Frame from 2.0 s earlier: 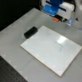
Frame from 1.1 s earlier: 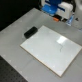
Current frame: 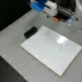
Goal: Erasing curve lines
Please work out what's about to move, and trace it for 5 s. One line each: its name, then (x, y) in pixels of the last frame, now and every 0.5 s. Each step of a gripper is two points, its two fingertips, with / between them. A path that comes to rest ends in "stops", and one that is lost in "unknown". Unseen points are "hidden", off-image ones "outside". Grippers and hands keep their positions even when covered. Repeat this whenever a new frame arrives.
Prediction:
gripper: (39, 12)/(48, 17) (31, 12)/(38, 17) (27, 15)/(34, 20) (26, 16)/(33, 21) (26, 18)/(33, 23) (26, 21)/(33, 25) (27, 23)/(34, 28) (27, 26)/(34, 30) (28, 27)/(34, 31) (28, 27)/(34, 32) (28, 29)/(34, 33)

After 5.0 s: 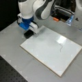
black whiteboard eraser: (31, 32) (31, 32) (31, 32) (31, 32) (31, 32) (32, 31) (33, 28) (35, 26) (42, 25) (53, 27) (59, 27)
gripper: (28, 29)/(34, 33) (27, 29)/(34, 34) (27, 30)/(34, 34) (28, 30)/(34, 35) (29, 31)/(33, 34) (29, 30)/(32, 32) (30, 25)/(34, 28) (33, 24)/(36, 27) (40, 24)/(43, 28) (52, 24)/(55, 28) (58, 25)/(61, 29)

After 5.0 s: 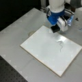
black whiteboard eraser: (59, 27) (58, 28) (58, 32) (58, 35) (58, 36) (58, 37) (60, 38) (60, 38) (60, 39) (60, 40) (61, 43)
gripper: (58, 25)/(61, 29) (56, 26)/(59, 30) (57, 30)/(59, 34) (57, 32)/(59, 37) (56, 34)/(58, 38) (57, 35)/(59, 39) (59, 36)/(60, 40) (59, 36)/(61, 40) (59, 37)/(61, 41) (59, 38)/(61, 42) (60, 41)/(62, 44)

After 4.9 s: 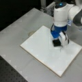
black whiteboard eraser: (61, 42) (61, 45) (61, 47) (61, 50) (63, 50) (65, 51) (67, 52) (66, 40) (57, 34) (49, 30) (41, 28)
gripper: (60, 40)/(62, 44) (60, 42)/(62, 46) (60, 45)/(63, 49) (60, 48)/(63, 52) (61, 50)/(64, 54) (62, 52)/(65, 56) (65, 49)/(68, 53) (64, 38)/(67, 42) (57, 32)/(60, 37) (47, 28)/(51, 32) (39, 27)/(44, 30)

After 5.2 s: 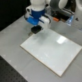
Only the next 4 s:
black whiteboard eraser: (39, 28) (34, 29) (30, 30) (29, 32) (29, 33) (29, 34) (29, 34) stops
gripper: (37, 26)/(41, 29) (32, 27)/(36, 30) (28, 29)/(33, 32) (28, 31)/(32, 33) (27, 32)/(32, 34) (28, 33)/(32, 35) (26, 32)/(33, 35) (26, 28)/(33, 32) (29, 22)/(37, 26)

